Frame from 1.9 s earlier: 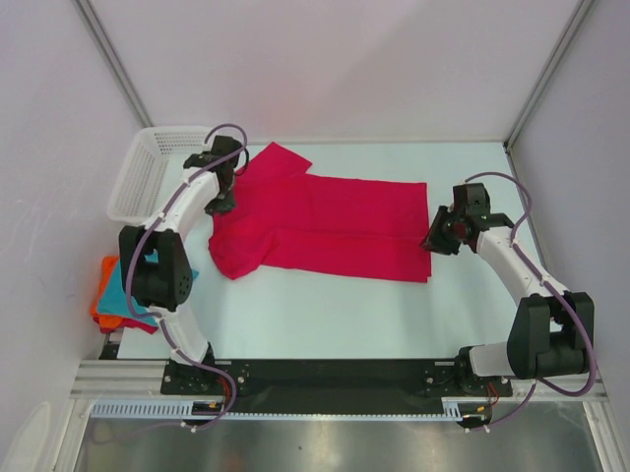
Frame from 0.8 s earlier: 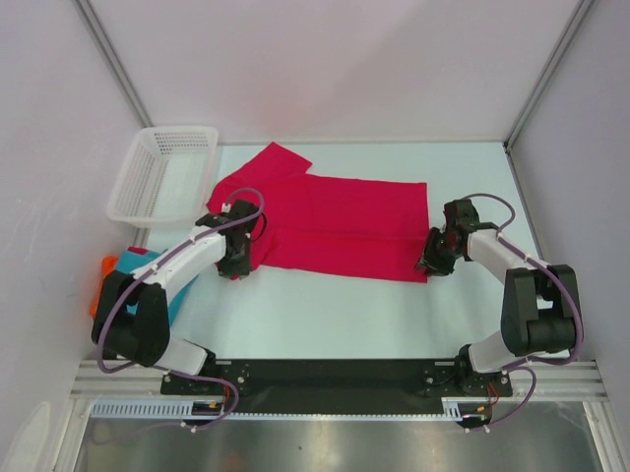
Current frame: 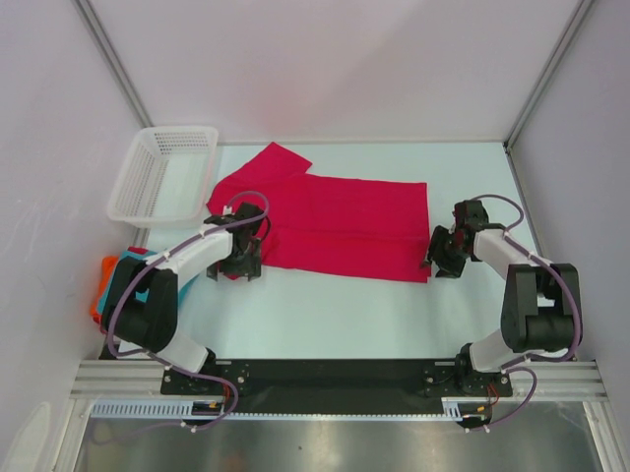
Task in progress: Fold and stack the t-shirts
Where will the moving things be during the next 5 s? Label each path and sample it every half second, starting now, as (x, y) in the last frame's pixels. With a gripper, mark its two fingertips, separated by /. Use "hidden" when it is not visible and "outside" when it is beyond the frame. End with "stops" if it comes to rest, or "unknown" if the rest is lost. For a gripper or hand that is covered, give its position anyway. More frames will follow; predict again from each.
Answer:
red t-shirt: (315, 222) (315, 222) (315, 222) (327, 222) (330, 226) stops
robot's left gripper: (218, 278)/(247, 278) (218, 279)/(240, 278) (229, 278)/(229, 278) (219, 273)/(219, 273) (213, 270)/(220, 270) (195, 259)/(227, 253) (219, 217)/(248, 212) (228, 189)/(258, 187) (228, 186)/(255, 180) (230, 188)/(256, 181) (240, 193)/(252, 189)
robot's right gripper: (421, 266)/(436, 274) (418, 266)/(432, 273) (424, 269)/(424, 269) (454, 257)/(454, 257) (454, 259)/(458, 261) (448, 253)/(458, 261) (440, 214)/(449, 222) (430, 197)/(438, 205) (442, 191)/(449, 199) (440, 192)/(446, 199) (440, 195)/(440, 195)

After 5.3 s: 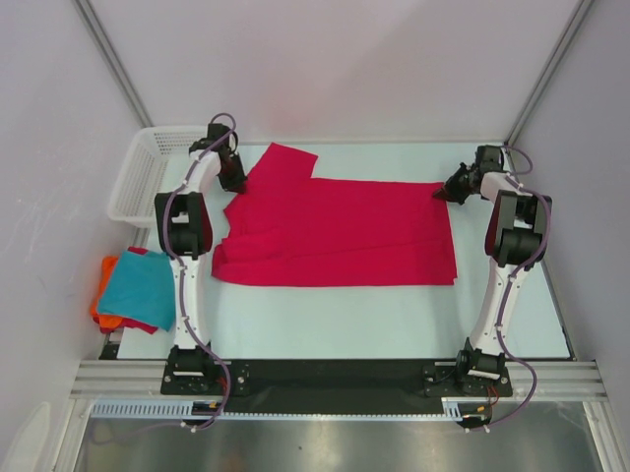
red t-shirt: (330, 227) (330, 227) (330, 227) (330, 227) (329, 227) (328, 228) (328, 230) (327, 238) (327, 247) (325, 250) (324, 252)
robot's left gripper: (245, 192)/(245, 192) (245, 194)/(245, 194) (245, 195)/(245, 195) (245, 195)/(245, 195) (245, 195)/(245, 195) (240, 192)/(240, 192) (234, 192)/(234, 192) (234, 206)/(234, 206) (230, 208)/(230, 208) (229, 220)/(229, 220) (214, 230)/(245, 221)
robot's right gripper: (434, 195)/(434, 195) (438, 193)/(441, 196) (450, 191)/(454, 194) (437, 184)/(441, 188) (433, 187)/(433, 187) (432, 195)/(432, 195) (435, 186)/(435, 186) (435, 212)/(435, 212) (440, 216)/(440, 216) (442, 233)/(442, 233) (440, 239)/(440, 239)

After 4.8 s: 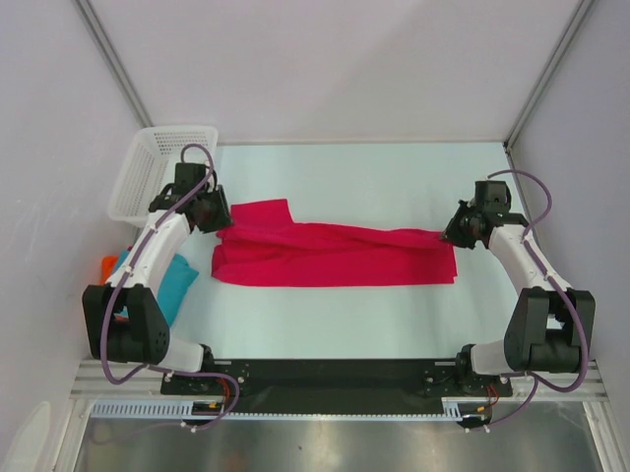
robot's left gripper: (223, 227)/(234, 223) (215, 212)/(245, 203) (224, 205)/(251, 196) (228, 206)/(254, 196) (226, 206)/(252, 197) (229, 210)/(253, 202) (240, 204)/(240, 204) (241, 203)/(241, 203) (230, 191)/(230, 191) (220, 190)/(220, 190) (215, 216)/(215, 216)
robot's right gripper: (441, 238)/(441, 238) (438, 240)/(438, 240) (438, 237)/(438, 237) (437, 235)/(437, 235) (439, 231)/(439, 231) (443, 217)/(443, 217) (445, 217)/(445, 217) (443, 218)/(443, 218) (441, 215)/(441, 215) (443, 213)/(443, 213) (432, 260)/(432, 260)

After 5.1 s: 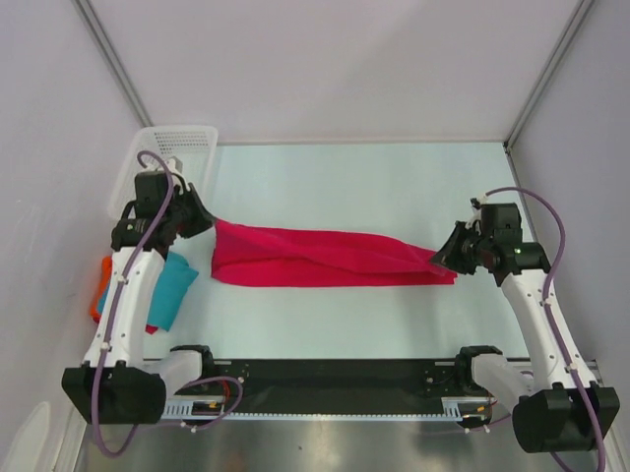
red t-shirt: (320, 258) (324, 247) (333, 217) (325, 228) (329, 235) stops
robot's left gripper: (215, 219)/(215, 219) (223, 155)/(223, 155) (224, 166)/(224, 166) (222, 163)/(222, 163) (230, 213)/(230, 213) (226, 222)/(226, 222) (226, 229)/(226, 229) (213, 236)/(237, 226) (230, 217)/(252, 205) (263, 226)/(283, 217) (271, 224)/(274, 223)
robot's right gripper: (432, 260)/(432, 260) (422, 190)/(422, 190) (430, 166)/(430, 166) (434, 199)/(434, 199) (442, 210)/(442, 210) (444, 216)/(444, 216) (446, 219)/(446, 219) (443, 219)/(448, 223) (434, 211)/(439, 214) stops

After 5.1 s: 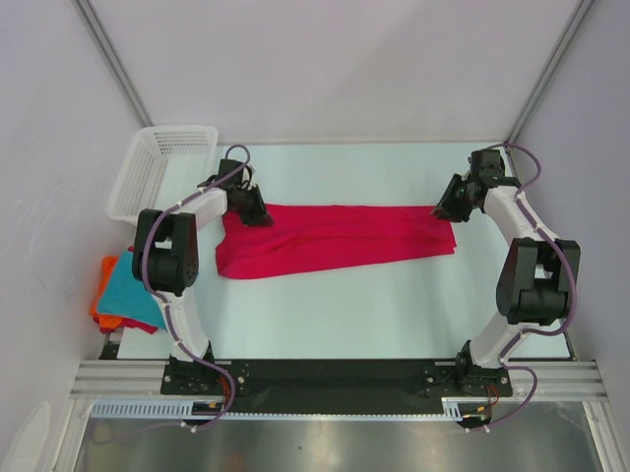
robot's left gripper: (272, 224)/(273, 223) (257, 232)/(275, 224) (257, 235)/(268, 231) (263, 235)/(263, 235) (258, 216)/(258, 216) (267, 270)/(267, 270) (246, 284)/(276, 277) (235, 274)/(267, 266) (226, 250)/(257, 240) (247, 258)/(247, 258) (241, 252)/(241, 252)

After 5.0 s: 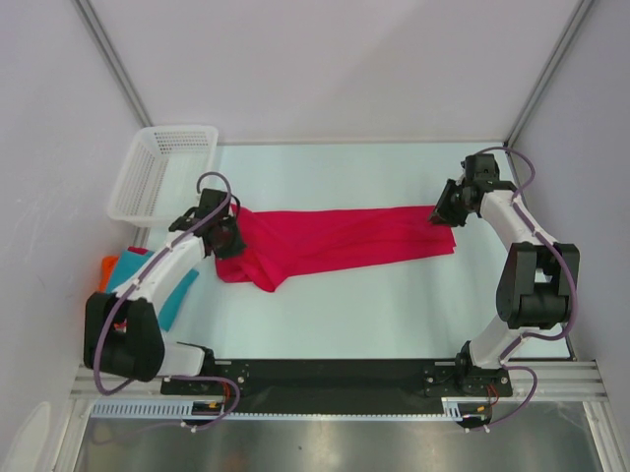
robot's left gripper: (241, 252)/(241, 252) (230, 263)/(231, 263) (217, 266)/(248, 254) (228, 245)/(257, 235) (228, 247)/(258, 236) (228, 247)/(257, 236) (228, 247)/(257, 237) stops
robot's right gripper: (429, 219)/(432, 221) (427, 220)/(430, 221) (426, 220)/(430, 222) (415, 219)/(420, 222) (413, 221)/(419, 224) (414, 230)/(416, 231) (417, 235)/(417, 235) (417, 232)/(417, 232) (393, 212)/(394, 212) (401, 248)/(401, 248) (397, 242)/(398, 242)

